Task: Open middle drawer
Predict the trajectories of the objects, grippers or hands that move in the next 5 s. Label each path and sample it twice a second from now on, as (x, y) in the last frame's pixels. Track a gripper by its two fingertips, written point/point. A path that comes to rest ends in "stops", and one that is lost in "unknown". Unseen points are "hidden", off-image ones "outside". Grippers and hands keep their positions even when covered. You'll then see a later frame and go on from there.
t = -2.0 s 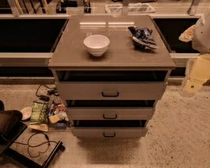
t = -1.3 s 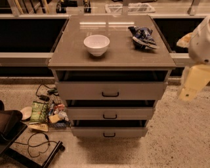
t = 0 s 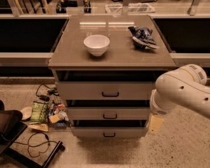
robot gripper with yellow fingers: (151, 133)/(153, 92) (148, 135)/(148, 95) (144, 136)/(143, 98) (140, 136)/(137, 101) (138, 136)/(134, 103) (136, 136)/(134, 104) (135, 136)/(133, 105) (132, 134)/(131, 104) (130, 134)/(129, 104) (129, 133)/(129, 105) (128, 131)/(128, 106)

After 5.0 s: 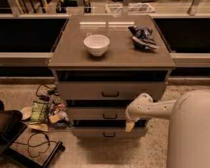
gray drawer with black handle: (110, 111) (110, 112) (110, 112) (110, 113) (110, 115) (110, 115) (110, 115) (110, 114) (110, 114) (110, 116) (110, 119)
robot gripper with yellow fingers: (128, 131)/(128, 106) (127, 124)/(127, 112) (127, 122)/(128, 115) (128, 123)/(128, 116) (129, 123)/(129, 117) (129, 123)/(129, 117) (129, 127)/(128, 114) (128, 135)/(128, 109) (129, 135)/(129, 109) (131, 132)/(130, 120) (132, 133)/(131, 127)

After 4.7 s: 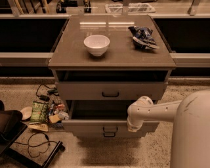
gray drawer with black handle: (110, 117) (110, 121) (110, 122) (110, 123) (110, 123) (110, 123) (110, 123) (110, 123) (110, 123) (111, 125) (110, 130)
robot gripper with yellow fingers: (131, 130)/(131, 123) (132, 135)/(132, 129) (133, 137)/(132, 132) (133, 138)/(132, 133) (133, 138)/(132, 133) (133, 139)/(132, 134) (132, 145)/(131, 126) (132, 151)/(130, 119) (133, 156)/(133, 127) (136, 159)/(136, 138) (139, 155)/(138, 148)

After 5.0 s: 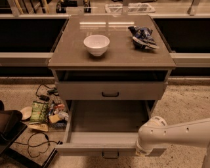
gray drawer with black handle: (110, 130) (111, 132) (111, 133) (111, 134) stops
robot gripper with yellow fingers: (139, 155)/(138, 148) (140, 159)/(139, 153) (140, 161)/(139, 155) (140, 162)/(139, 156) (139, 163)/(138, 157) (139, 164)/(139, 158) (139, 165)/(139, 159) (139, 165)/(139, 159) (139, 165)/(139, 159) (139, 167)/(139, 158) (138, 167)/(138, 151)

